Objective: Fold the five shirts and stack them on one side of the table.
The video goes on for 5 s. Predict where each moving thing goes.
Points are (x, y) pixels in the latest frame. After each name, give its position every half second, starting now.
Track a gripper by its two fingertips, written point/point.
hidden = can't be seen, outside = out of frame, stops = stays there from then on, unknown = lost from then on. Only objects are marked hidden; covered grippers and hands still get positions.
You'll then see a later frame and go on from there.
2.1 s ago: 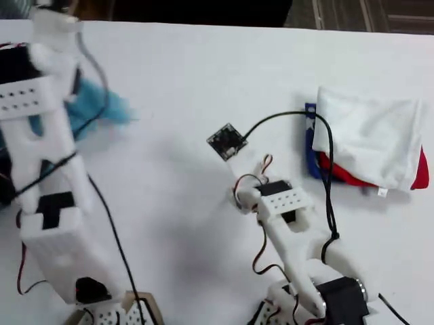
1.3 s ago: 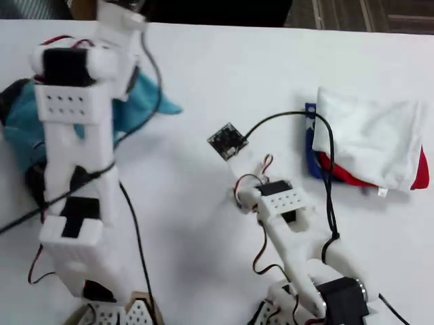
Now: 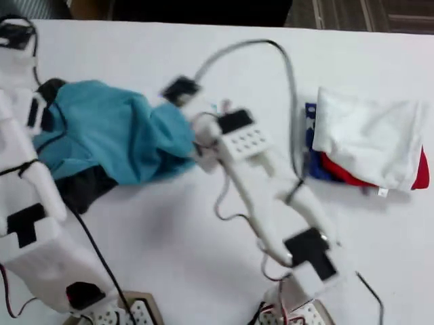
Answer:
teal shirt: (119, 133) (119, 133) (117, 131) (208, 102) (264, 101) (273, 103) (268, 103) (259, 104) (228, 116) (175, 128) (177, 138)
black shirt with white lettering: (73, 145) (73, 145) (75, 145) (115, 140) (128, 140) (128, 140) (94, 145) (38, 153) (27, 155) stops
left gripper: (50, 131)/(33, 129) (18, 158)/(2, 157) (19, 160)/(3, 159) (51, 150)/(34, 148) (108, 136)/(91, 136) (114, 142)/(104, 142) outside outside outside (54, 132)/(35, 137) (70, 130)/(52, 134)
right gripper: (203, 162)/(216, 153) (157, 167)/(167, 159) (174, 118)/(178, 115) (280, 69)/(284, 68) (316, 56)/(321, 55) (318, 57)/(323, 56) (309, 57)/(313, 56) (292, 56)/(296, 55) (228, 72)/(233, 69) (165, 88)/(169, 85) (201, 101)/(205, 98)

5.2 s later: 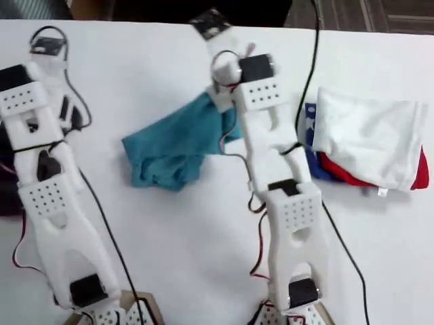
teal shirt: (183, 142) (190, 143) (190, 143) (191, 143) (191, 141) (168, 130) (159, 126) (166, 132) (167, 137) (164, 137) (162, 137)
left gripper: (77, 129)/(60, 132) (110, 135)/(92, 134) (129, 162)/(112, 157) (141, 178)/(129, 173) (140, 167)/(134, 164) (112, 123)/(108, 122) (122, 107)/(118, 106) (170, 117)/(160, 116) (170, 124)/(153, 123) (120, 126)/(104, 125) (115, 130)/(98, 130)
right gripper: (224, 106)/(229, 104) (239, 104)/(250, 101) (256, 108)/(272, 104) (273, 130)/(291, 125) (279, 160)/(297, 155) (276, 177)/(293, 172) (280, 180)/(298, 175) (288, 178)/(305, 173) (272, 174)/(289, 168) (238, 167)/(253, 158) (223, 159)/(236, 151)

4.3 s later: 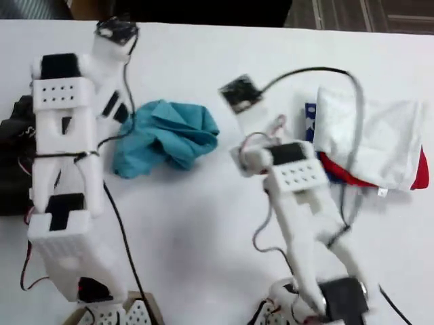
teal shirt: (164, 137) (163, 137) (161, 137) (163, 137) (163, 137) (160, 138) (158, 138) (162, 138) (190, 137) (217, 138) (219, 140)
left gripper: (122, 124)/(106, 123) (117, 128)/(100, 128) (112, 132)/(95, 133) (108, 135)/(92, 136) (108, 135)/(92, 136) (108, 135)/(92, 136) (108, 135)/(92, 136) (109, 137)/(92, 138) (113, 150)/(96, 149) (140, 160)/(127, 156) (175, 162)/(170, 160)
right gripper: (243, 170)/(259, 161) (229, 162)/(243, 154) (214, 154)/(227, 147) (212, 145)/(224, 138) (213, 144)/(227, 136) (201, 155)/(216, 146) (191, 164)/(203, 155) (202, 154)/(207, 151) (259, 114)/(264, 111) (292, 107)/(297, 105) (298, 114)/(303, 112)

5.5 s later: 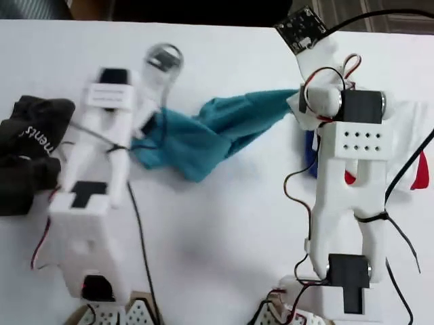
teal shirt: (207, 133) (176, 108) (151, 127) (135, 138) (133, 139) (128, 131) (146, 86) (161, 85) (172, 106) (182, 131) (190, 150)
left gripper: (148, 135)/(144, 133) (73, 111)/(68, 111) (67, 124)/(63, 124) (63, 133)/(59, 133) (62, 136)/(58, 136) (62, 137)/(58, 137) (55, 122)/(51, 122) (56, 108)/(52, 108) (78, 112)/(74, 111) (103, 119)/(99, 119) (124, 125)/(120, 125)
right gripper: (302, 112)/(307, 110) (309, 89)/(315, 86) (255, 120)/(266, 114) (208, 143)/(221, 135) (173, 154)/(182, 147) (181, 122)/(187, 119) (219, 77)/(224, 74) (234, 81)/(239, 78) (242, 108)/(247, 105) (250, 138)/(254, 135) (254, 161)/(259, 159)

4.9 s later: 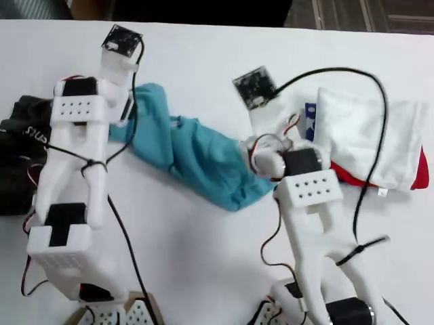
teal shirt: (191, 151) (185, 145) (180, 140) (179, 140) (189, 159) (195, 161) (194, 161) (193, 161) (194, 161) (208, 121) (211, 127)
left gripper: (124, 125)/(120, 125) (122, 125)/(118, 125) (121, 126)/(117, 125) (119, 126)/(115, 125) (119, 126)/(115, 125) (120, 126)/(116, 125) (120, 126)/(116, 125) (120, 126)/(116, 125) (120, 126)/(116, 125) (132, 139)/(128, 138) (139, 141)/(134, 139)
right gripper: (256, 162)/(260, 159) (248, 159)/(253, 156) (240, 157)/(245, 154) (235, 165)/(240, 161) (243, 193)/(251, 188) (253, 156)/(269, 148) (251, 171)/(265, 166) (255, 178)/(262, 175) (255, 175)/(260, 173) (258, 101)/(262, 98) (241, 117)/(246, 114)

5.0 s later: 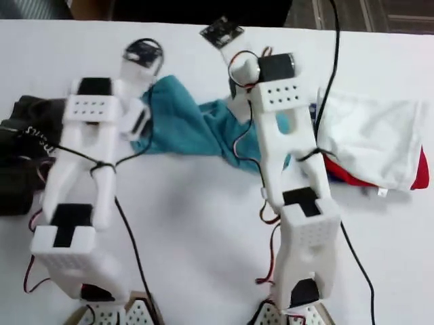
left gripper: (139, 141)/(134, 139) (125, 135)/(119, 133) (125, 135)/(120, 134) (126, 139)/(121, 137) stops
right gripper: (241, 117)/(246, 114) (245, 117)/(250, 114) (262, 109)/(267, 106) (275, 108)/(283, 106) (273, 98)/(288, 94) (272, 100)/(287, 96) (276, 98)/(291, 94) (279, 96)/(294, 92) (281, 101)/(293, 98) (282, 109)/(291, 106) (283, 111)/(288, 109)

